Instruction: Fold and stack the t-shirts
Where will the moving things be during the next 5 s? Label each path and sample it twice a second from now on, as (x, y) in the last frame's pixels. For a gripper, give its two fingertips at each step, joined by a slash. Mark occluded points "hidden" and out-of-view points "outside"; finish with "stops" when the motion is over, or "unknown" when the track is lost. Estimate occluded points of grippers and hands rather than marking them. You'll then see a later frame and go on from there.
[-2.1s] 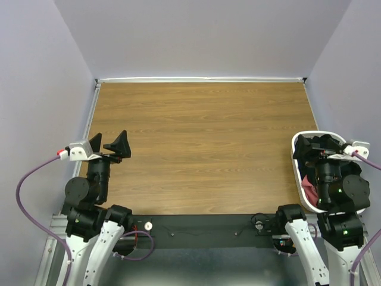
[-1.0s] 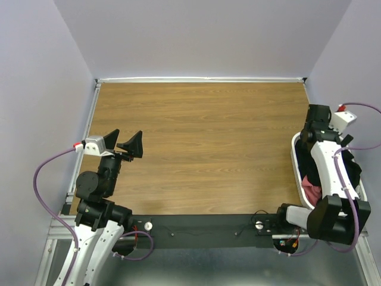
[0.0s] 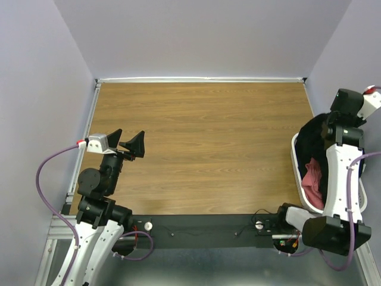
black t-shirt: (324, 149) (301, 113) (212, 132) (196, 143) (193, 145) (193, 145) (193, 145) (174, 135) (179, 113) (186, 115) (192, 123)
robot's left gripper: (122, 128)/(142, 130) (123, 128)/(144, 130) (125, 128)/(145, 129) (139, 132)/(158, 133) (141, 139)/(158, 135) (146, 140)/(159, 137) (152, 136)/(152, 136) (127, 108)/(127, 108) (108, 89)/(108, 89) (113, 68)/(113, 68) (88, 63)/(88, 63)
robot's right gripper: (343, 124)/(343, 124) (308, 91)/(308, 91) (222, 107)/(238, 105) (230, 141)/(245, 138) (227, 152)/(240, 150) (227, 151)/(241, 149) (230, 148)/(236, 147) (237, 95)/(237, 95) (248, 44)/(248, 44) (270, 48)/(270, 48) (316, 53)/(316, 53)

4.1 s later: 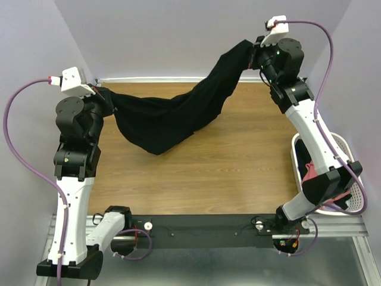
black t-shirt: (182, 108) (187, 117) (193, 125) (198, 135) (201, 142) stops
robot's left gripper: (107, 89)/(107, 89) (114, 64)/(114, 64) (84, 64)/(84, 64) (126, 73)/(127, 73) (136, 111)/(152, 107) (164, 161)/(178, 157) (177, 173)/(185, 169) (171, 178)/(180, 174) (174, 176)/(180, 173) (177, 174)/(177, 174) (168, 143)/(168, 143)
robot's right gripper: (249, 48)/(249, 48) (272, 47)/(272, 47) (323, 54)/(323, 54) (282, 59)/(282, 59) (249, 101)/(265, 99) (240, 131)/(255, 131) (235, 147)/(249, 147) (235, 148)/(248, 148) (235, 149)/(248, 149) (234, 149)/(247, 149) (232, 154)/(245, 154)

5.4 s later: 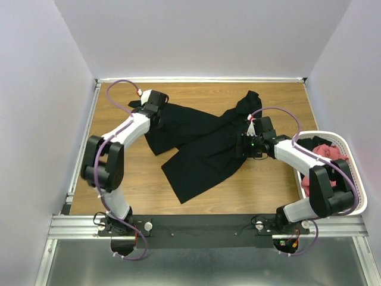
black t-shirt: (200, 142) (200, 142) (200, 142) (200, 141) (199, 141) (197, 142) (196, 142) (196, 143) (194, 162) (193, 169) (192, 170)
robot's left gripper: (154, 126)/(154, 126) (148, 124)/(163, 120) (152, 127)/(164, 123) (160, 127)/(160, 127) (148, 118)/(148, 118) (111, 129)/(111, 129) (114, 138)/(114, 138) (110, 138)/(110, 138) stops
robot's right gripper: (232, 155)/(245, 155) (232, 156)/(245, 156) (231, 156)/(244, 157) (231, 157)/(244, 157) (236, 157)/(244, 157) (262, 157)/(268, 160) (241, 126)/(248, 128) (223, 126)/(230, 127) (243, 160)/(251, 161) (239, 132)/(245, 133) (233, 135)/(238, 137)

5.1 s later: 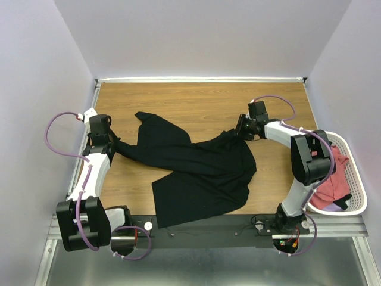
robot's right gripper: (233, 135)/(238, 137) (228, 136)/(235, 138) (219, 138)/(230, 139) (217, 145)/(231, 144) (223, 139)/(233, 141) (221, 147)/(228, 150) (220, 140)/(226, 142) (226, 125)/(233, 127) (226, 138)/(232, 140) (222, 140)/(227, 142) (219, 141)/(223, 142)

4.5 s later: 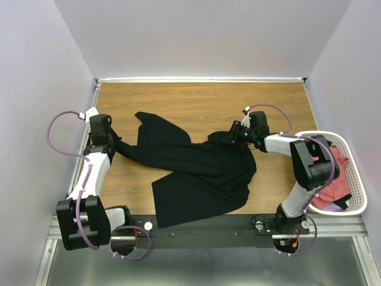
black t-shirt: (192, 170) (192, 170) (192, 170) (192, 170) (189, 137) (176, 98) (181, 116) (187, 133) (188, 141) (188, 146) (188, 142)
robot's left gripper: (112, 137)/(112, 137) (112, 137)/(112, 137) (112, 137)/(112, 137) (111, 136)/(111, 136) (87, 87)/(87, 87) (31, 69)/(31, 69) (7, 90)/(7, 90) (72, 68)/(72, 68) (109, 91)/(109, 91) (118, 99)/(118, 99) (116, 92)/(116, 92)
robot's right gripper: (222, 140)/(227, 142) (219, 141)/(223, 142) (221, 143)/(222, 144) (224, 140)/(224, 140) (262, 73)/(262, 73) (308, 49)/(308, 49) (361, 47)/(361, 47) (302, 32)/(302, 32) (265, 73)/(265, 73) (255, 93)/(255, 93) (255, 84)/(255, 84)

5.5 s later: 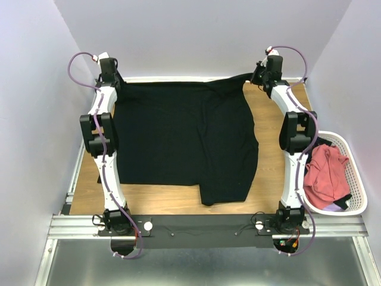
robot's left gripper: (117, 83)/(117, 83) (109, 92)/(122, 85) (113, 120)/(118, 116) (116, 147)/(119, 145) (113, 158)/(121, 150) (135, 142)/(152, 136) (202, 171)/(219, 176) (207, 185)/(219, 190) (203, 189)/(208, 191) (195, 187)/(199, 189) (186, 175)/(190, 176)
robot's right gripper: (250, 77)/(250, 77) (245, 78)/(254, 81) (244, 104)/(247, 105) (249, 118)/(251, 119) (254, 117)/(257, 119) (239, 139)/(250, 141) (243, 162)/(255, 164) (243, 162)/(256, 164) (244, 170)/(256, 172) (247, 173)/(256, 175) (249, 166)/(260, 169)

